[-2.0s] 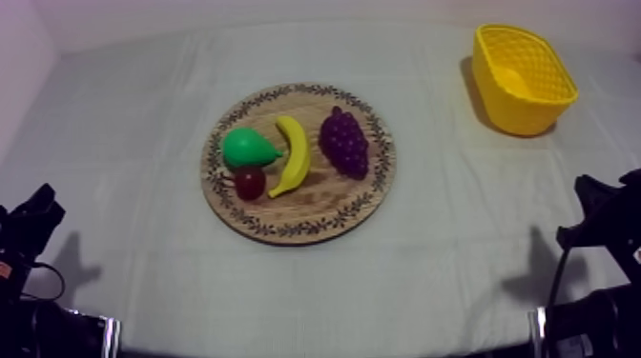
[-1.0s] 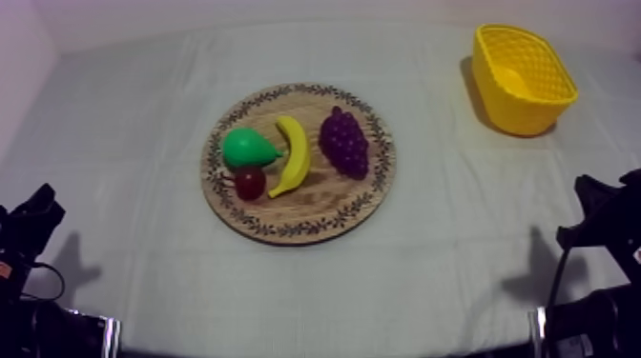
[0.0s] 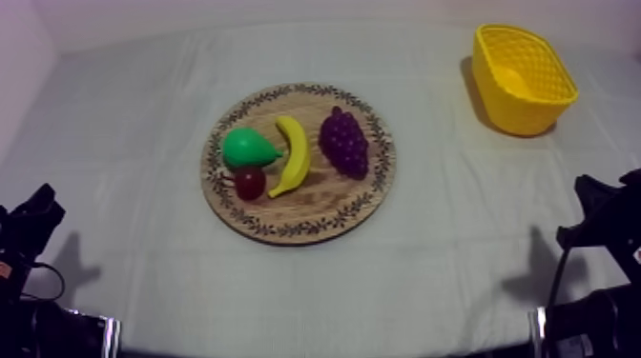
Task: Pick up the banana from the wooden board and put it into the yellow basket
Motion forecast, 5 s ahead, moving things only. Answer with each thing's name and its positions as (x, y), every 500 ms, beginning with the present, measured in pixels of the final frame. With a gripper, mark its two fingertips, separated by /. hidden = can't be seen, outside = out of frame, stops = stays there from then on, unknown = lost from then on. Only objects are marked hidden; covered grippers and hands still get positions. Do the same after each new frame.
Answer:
robot's right gripper: (580, 181)/(581, 181) (580, 181)/(581, 181) (578, 181)/(578, 181) (582, 145)/(583, 145) (569, 65)/(570, 64) outside outside (356, 40)/(357, 39) (331, 50)/(332, 50) (291, 65)/(360, 50) (277, 93)/(349, 73)

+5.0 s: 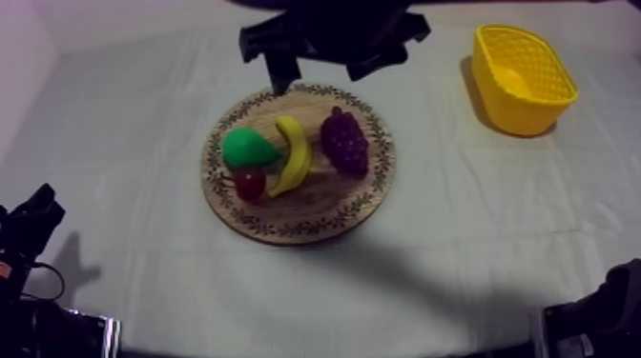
yellow banana: (296, 156) (296, 156) (296, 156) (299, 155) (306, 153) (342, 102) (452, 25) (520, 34) (533, 57) (518, 75) (515, 79)
robot's right gripper: (277, 93)/(349, 73) (271, 132)/(322, 114) (276, 157)/(312, 142) (282, 159)/(319, 144) (294, 153)/(314, 144) (325, 92)/(349, 84) outside (533, 18)/(552, 20) (525, 49)/(542, 49) (511, 67)/(544, 66) (557, 40)/(564, 41)

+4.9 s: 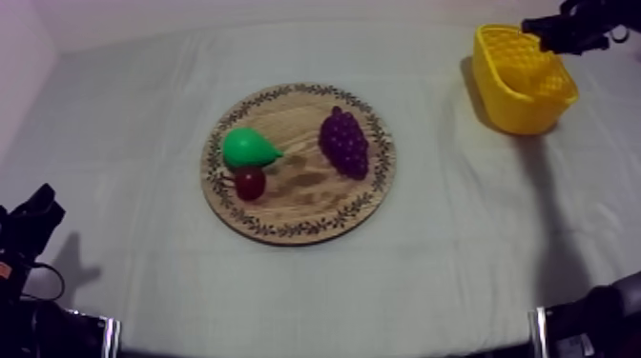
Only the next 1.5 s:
robot's right gripper: (544, 45)/(556, 46) (599, 79)/(599, 79) (589, 168)/(590, 168) (586, 180)/(587, 180)

